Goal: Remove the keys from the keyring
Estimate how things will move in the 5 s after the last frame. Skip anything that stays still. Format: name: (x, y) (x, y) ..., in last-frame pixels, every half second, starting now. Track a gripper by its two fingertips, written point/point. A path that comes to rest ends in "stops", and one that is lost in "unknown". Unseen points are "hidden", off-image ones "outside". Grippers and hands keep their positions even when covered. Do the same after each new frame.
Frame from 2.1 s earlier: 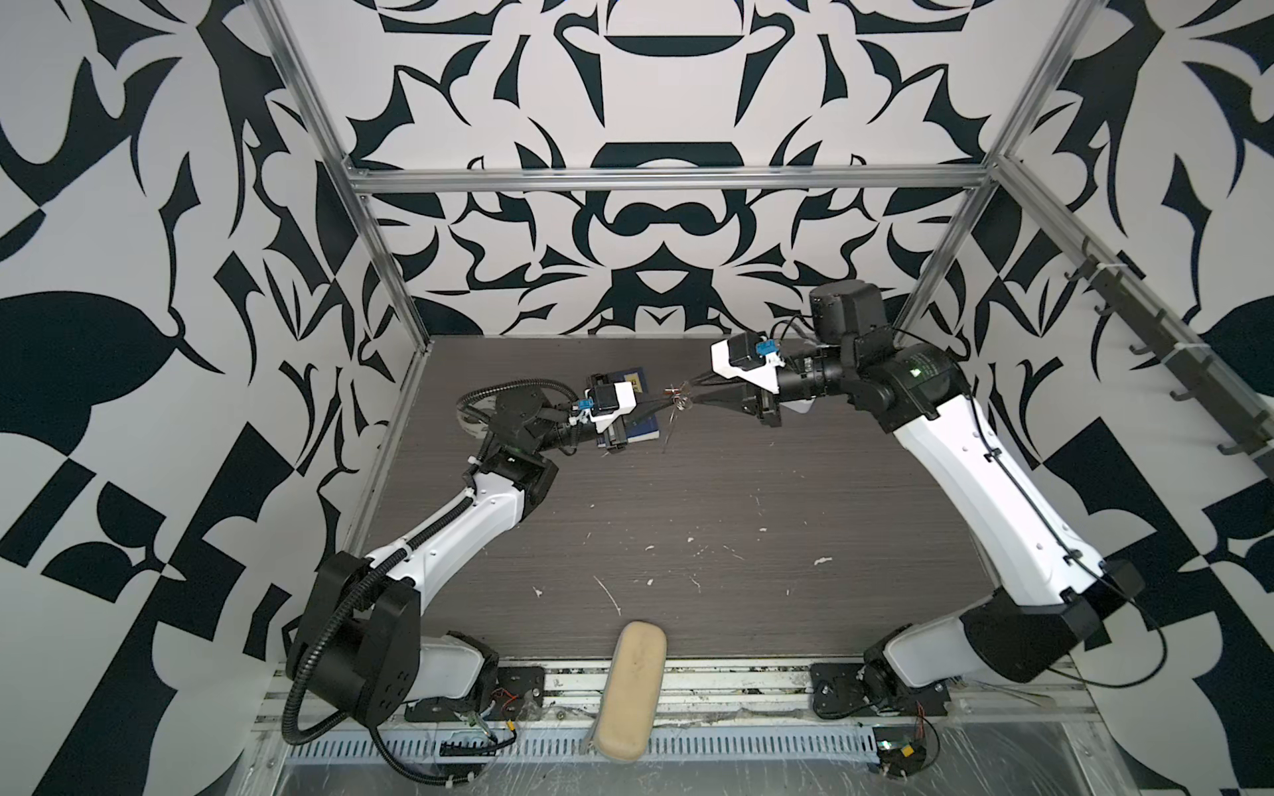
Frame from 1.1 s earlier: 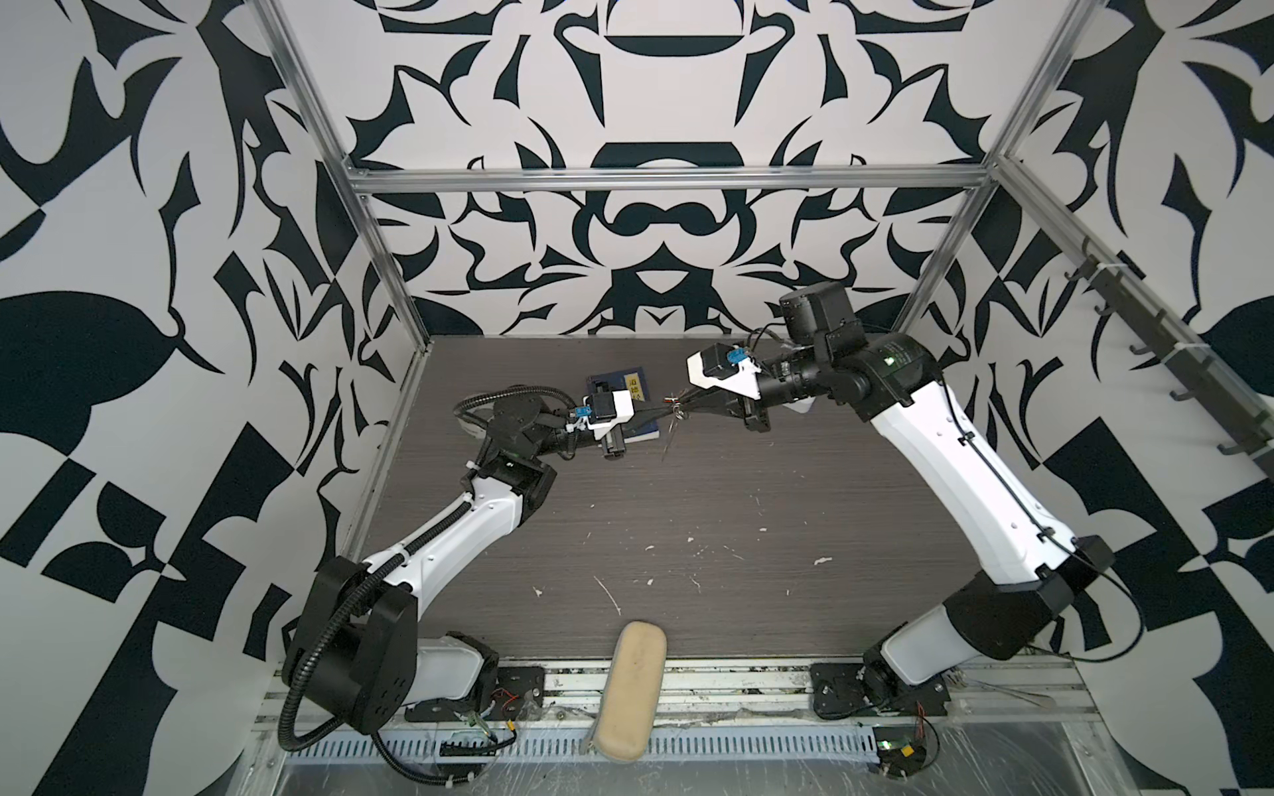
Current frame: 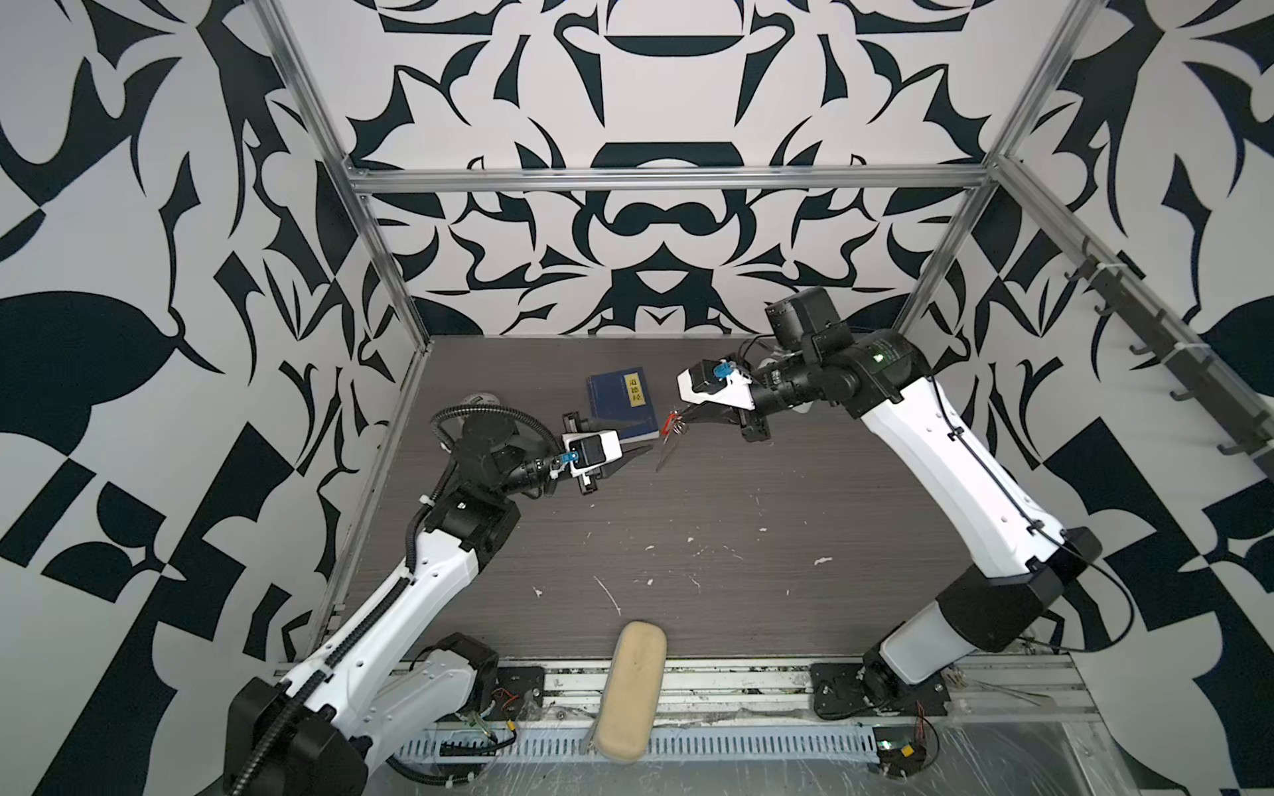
key with red head: (669, 424) (663, 458) (657, 468) (653, 480) (652, 484) (651, 488) (651, 488) (651, 486) (651, 482) stops
large metal keyring with small rings: (669, 444) (661, 474) (657, 482) (653, 495) (653, 500) (653, 501) (652, 503) (651, 501) (652, 497) stops
robot's left gripper: (612, 386)/(625, 402) (615, 398)/(620, 407) (622, 424)/(628, 441) (625, 432)/(629, 451) (626, 433)/(630, 451) (630, 440)/(632, 456) (635, 446)/(636, 458) (632, 458)/(632, 458) (630, 455)/(630, 455) (632, 438)/(632, 438) (630, 435)/(630, 435)
robot's right gripper: (682, 420)/(682, 420) (674, 452)/(674, 452) (667, 465)/(667, 465) (666, 474)/(666, 474) (663, 478)/(663, 478) (662, 479)/(662, 479) (660, 479)/(660, 479) (660, 480)/(660, 480) (663, 474)/(663, 474) (668, 462)/(668, 462) (666, 463)/(664, 456)

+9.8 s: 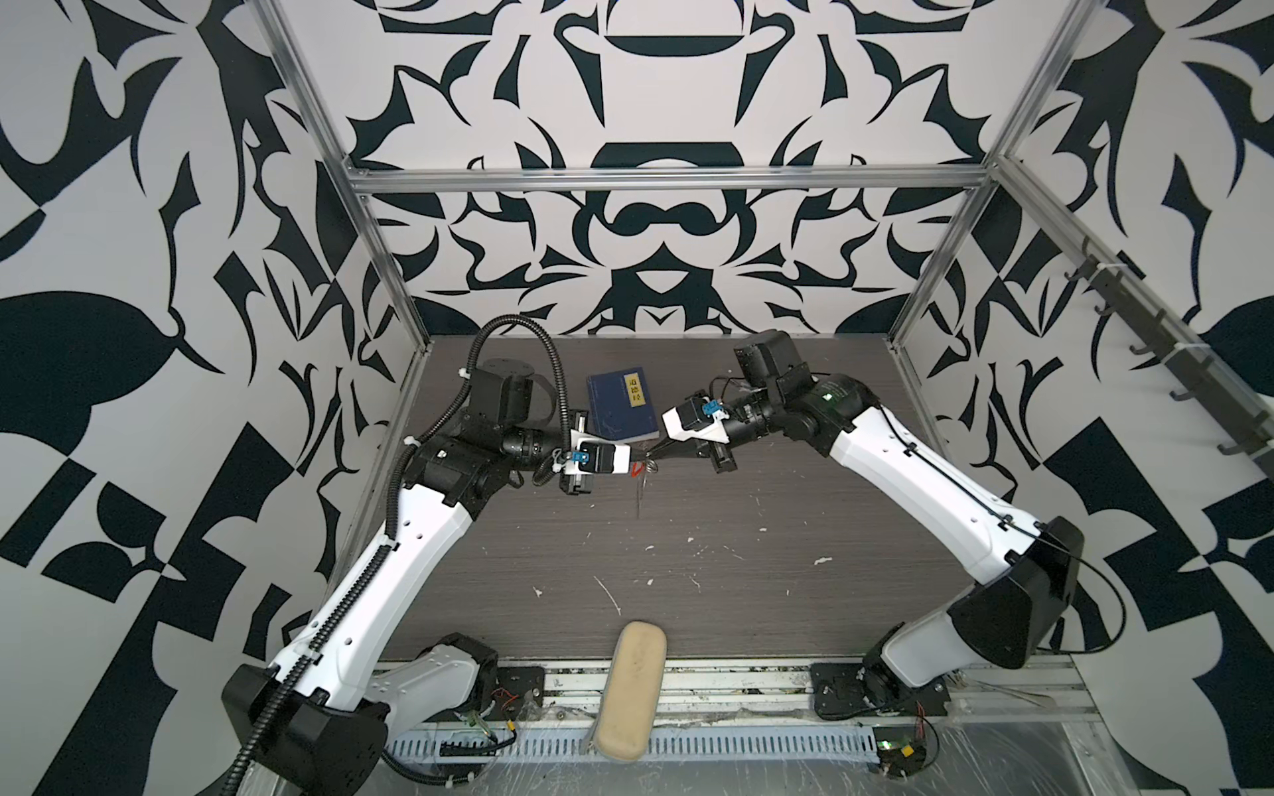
key with red head: (637, 470) (643, 460) (647, 436) (655, 378) (661, 328) (665, 304) hidden hidden (655, 468) (638, 488) (618, 513)
large metal keyring with small rings: (641, 486) (647, 472) (647, 450) (657, 391) (665, 340) (671, 320) (695, 304) (725, 339) (754, 375) (771, 408) (784, 440)
robot's left gripper: (619, 430)/(619, 430) (622, 413)/(622, 413) (627, 384)/(627, 384) (623, 329)/(623, 329) (618, 287)/(618, 287) (627, 270)/(627, 270) (689, 333)/(689, 333) (677, 372)/(677, 372) (638, 426)/(638, 426) (600, 445)/(600, 445) (577, 475)/(577, 475)
robot's right gripper: (651, 457)/(651, 457) (659, 442)/(659, 442) (659, 419)/(659, 419) (661, 375)/(661, 375) (671, 327)/(671, 327) (681, 302)/(681, 302) (694, 293)/(694, 293) (733, 306)/(733, 306) (753, 359)/(753, 359) (785, 406)/(785, 406) (805, 453)/(805, 453)

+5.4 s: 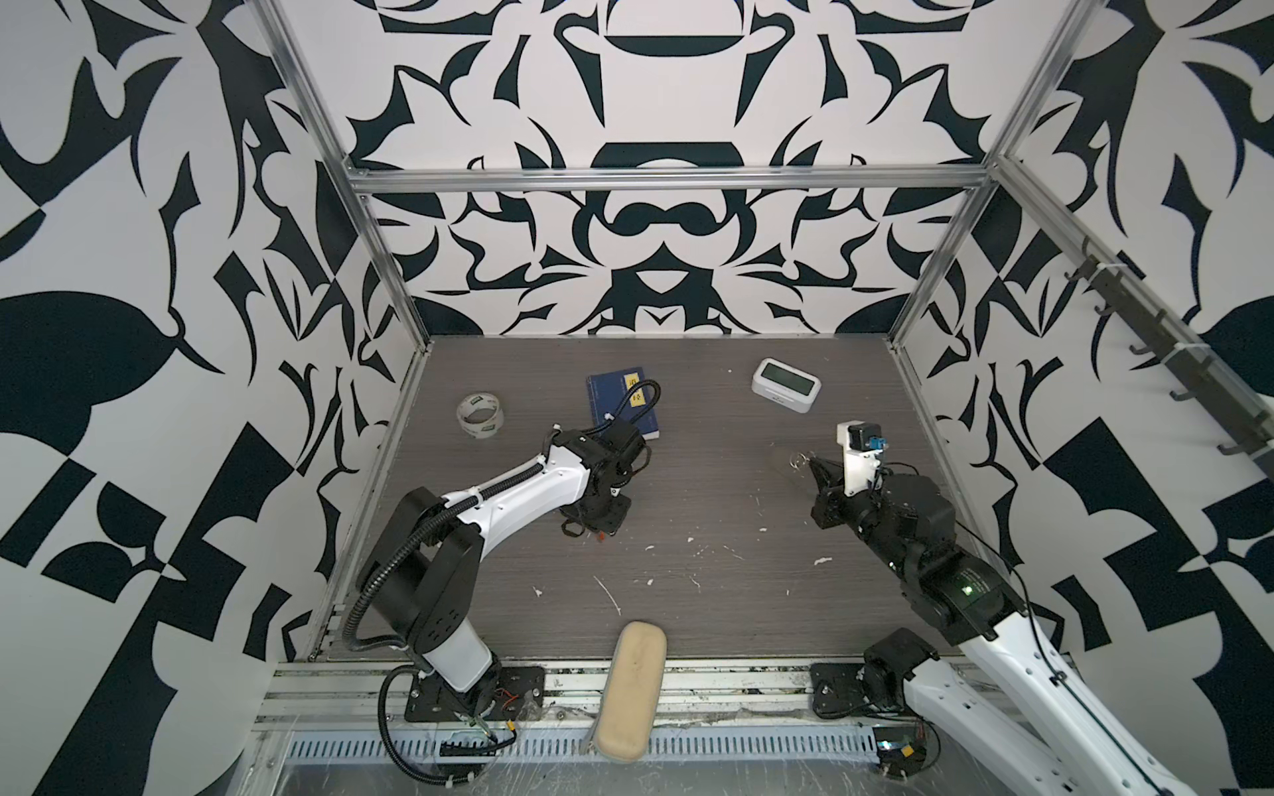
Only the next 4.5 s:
large metal keyring with small rings: (794, 466) (799, 476) (797, 491) (783, 509) (770, 525) stops
robot's left gripper: (566, 495)/(566, 495) (563, 474)/(587, 482) (561, 429)/(600, 435) (565, 424)/(605, 430) (565, 420)/(606, 426) (538, 409)/(591, 406) (455, 432)/(510, 411) (407, 485)/(458, 452) (415, 503)/(461, 471) (416, 481)/(459, 449)
robot's right gripper: (812, 461)/(812, 461) (807, 465)/(807, 465) (808, 481)/(808, 481) (795, 512)/(795, 512) (773, 501)/(773, 501) (741, 487)/(781, 475) (801, 467)/(853, 465) stops

